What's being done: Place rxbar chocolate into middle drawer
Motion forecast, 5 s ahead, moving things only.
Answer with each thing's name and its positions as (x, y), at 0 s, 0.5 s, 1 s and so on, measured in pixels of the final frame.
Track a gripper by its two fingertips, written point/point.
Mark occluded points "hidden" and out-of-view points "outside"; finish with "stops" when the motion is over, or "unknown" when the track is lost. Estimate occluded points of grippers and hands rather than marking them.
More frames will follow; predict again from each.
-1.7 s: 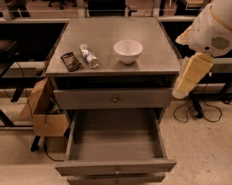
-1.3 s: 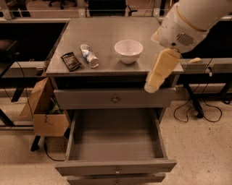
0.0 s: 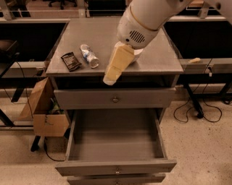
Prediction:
robot gripper with yellow fingers: (108, 82)/(118, 37) (84, 77)/(94, 37) (66, 73)/(74, 38) (63, 70)/(69, 39) (61, 67)/(64, 40) (59, 67)/(62, 40) (58, 67)/(61, 40) (61, 67)/(62, 41) (64, 69)/(64, 42) (67, 71)/(66, 43) (70, 73)/(69, 45)

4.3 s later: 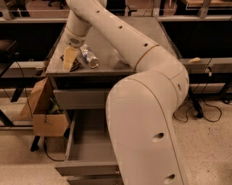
robot gripper with yellow fingers: (66, 70)/(65, 43) (69, 72)/(68, 44) (71, 74)/(69, 46) (71, 76)/(68, 47) (71, 76)/(67, 47) (70, 76)/(66, 48) (69, 76)/(66, 49) (72, 75)/(68, 48) stops

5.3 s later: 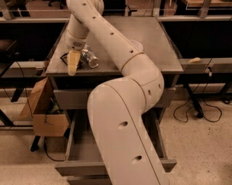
black rxbar chocolate bar: (71, 61) (72, 62) (72, 64) (72, 65) (72, 66) (69, 68) (67, 73) (75, 88) (82, 103) (92, 116) (99, 131)
robot gripper with yellow fingers: (72, 74)/(67, 48) (71, 74)/(68, 53) (71, 74)/(69, 57) (71, 74)/(69, 61) (70, 74)/(69, 63) (66, 75)/(65, 66) (64, 76)/(63, 71) (72, 88)/(71, 84) (80, 100)/(79, 96) (90, 113)/(89, 110) (98, 126)/(96, 124)

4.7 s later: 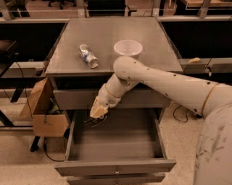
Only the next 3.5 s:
black rxbar chocolate bar: (95, 120) (100, 136) (105, 150) stops
robot gripper with yellow fingers: (94, 117)/(92, 114) (100, 130)/(98, 127) (105, 139)/(103, 137) (107, 145)/(106, 143) (109, 148)/(107, 145) (109, 150)/(108, 143) (108, 152)/(109, 140) (108, 159)/(116, 130)

